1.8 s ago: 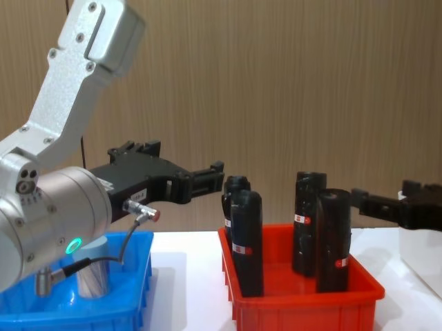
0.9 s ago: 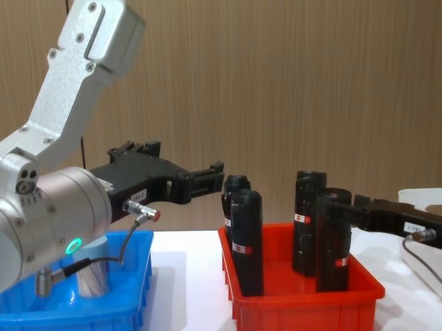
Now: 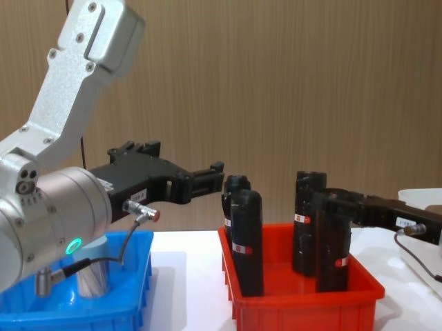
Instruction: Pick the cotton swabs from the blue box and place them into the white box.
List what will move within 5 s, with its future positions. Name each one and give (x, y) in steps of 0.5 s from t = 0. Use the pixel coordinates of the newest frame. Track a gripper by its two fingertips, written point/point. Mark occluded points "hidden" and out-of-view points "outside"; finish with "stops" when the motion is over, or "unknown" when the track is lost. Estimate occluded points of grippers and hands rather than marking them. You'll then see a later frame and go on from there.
black garbage bag roll: (334, 241) (334, 241) (333, 234) (332, 228) (339, 199) (370, 149) (412, 121) hidden hidden hidden hidden
right gripper: (316, 202)/(351, 199) (312, 209)/(347, 205) (312, 202)/(345, 198) (312, 195)/(343, 191) (319, 167)/(351, 161) (349, 115)/(382, 109) (399, 90)/(427, 85) (441, 102)/(441, 97) outside outside outside

